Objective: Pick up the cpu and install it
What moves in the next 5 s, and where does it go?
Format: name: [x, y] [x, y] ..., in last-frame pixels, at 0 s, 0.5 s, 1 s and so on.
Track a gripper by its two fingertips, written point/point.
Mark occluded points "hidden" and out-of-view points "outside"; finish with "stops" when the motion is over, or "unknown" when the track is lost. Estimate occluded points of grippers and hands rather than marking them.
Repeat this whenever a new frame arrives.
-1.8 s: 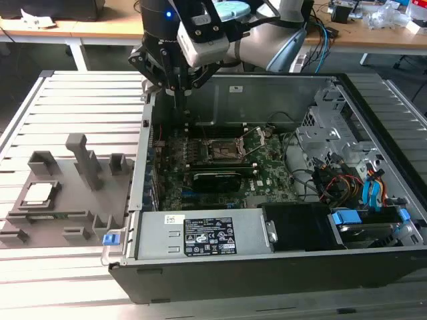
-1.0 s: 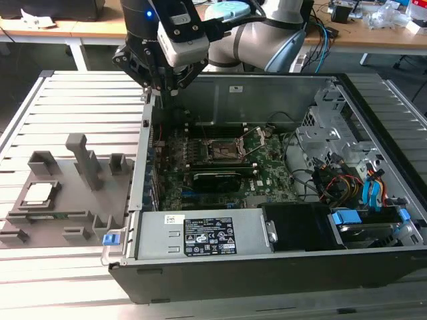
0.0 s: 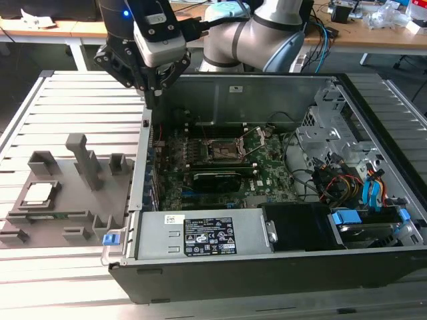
gripper: [152, 116]/[152, 116] [144, 116]/[143, 116] [138, 116]/[137, 116] [128, 116]/[127, 116] [120, 116]/[120, 116] [110, 117]/[110, 116] [102, 117]/[102, 117] [96, 117]/[96, 117] [89, 117]/[89, 117] [82, 117]/[82, 117] [76, 118]/[75, 118]

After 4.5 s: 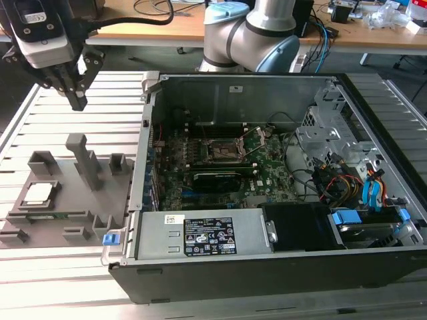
gripper: [82, 117]/[82, 117] [76, 118]/[75, 118] [65, 121]/[65, 121] [49, 122]/[48, 122] [29, 126]/[28, 126] [22, 129]/[21, 129] [19, 132]/[19, 132] [14, 134]/[13, 134] [4, 135]/[4, 135] stops

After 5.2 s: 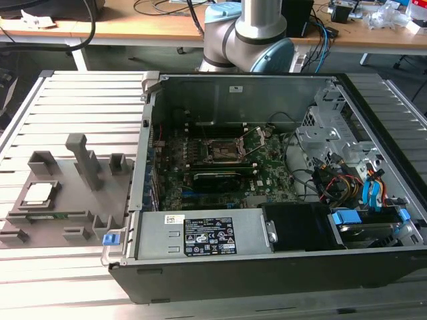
gripper: [4, 135]/[4, 135] [2, 138]/[2, 138] [1, 140]/[1, 140] [10, 141]/outside [17, 139]/outside [21, 138]/outside [22, 139]/outside [25, 143]/outside [27, 147]/outside [30, 151]/outside [32, 154]/outside

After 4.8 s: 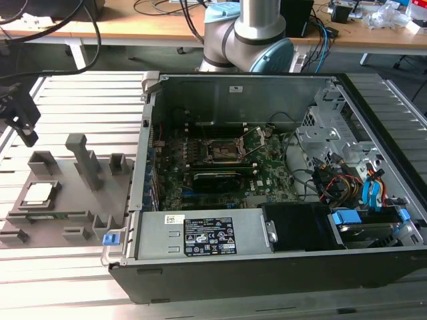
gripper: [31, 153]/outside [33, 155]/outside [35, 158]/outside [37, 161]/outside [38, 163]/outside [40, 165]/outside [42, 167]/outside [43, 169]/[2, 169] [44, 171]/[3, 170] [46, 173]/[5, 172] [47, 175]/[7, 174]

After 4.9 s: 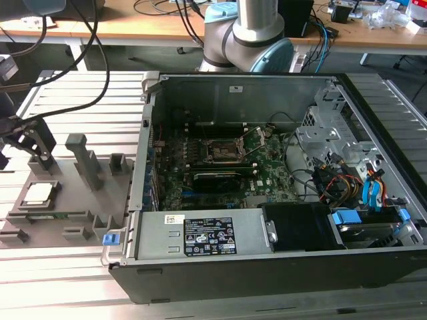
gripper: [47, 175]/[6, 174] [48, 177]/[8, 176] [50, 179]/[10, 178] [51, 180]/[10, 182] [52, 182]/[12, 184] [52, 184]/[12, 186] [52, 185]/[13, 187] [53, 187]/[14, 188] [54, 188]/[15, 189] stops

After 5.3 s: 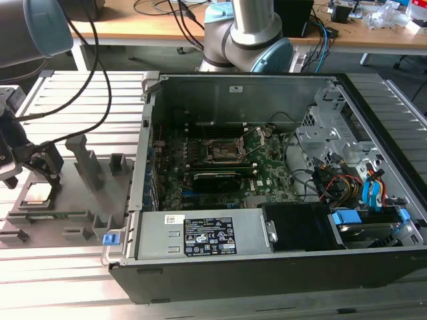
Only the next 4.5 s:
gripper: [55, 191]/[17, 193] [55, 192]/[17, 194] [56, 194]/[18, 195] [56, 198]/[18, 199] [57, 199]/[19, 202] [58, 199]/[20, 202] [56, 200]/[22, 203] [52, 201]/[28, 203] stops

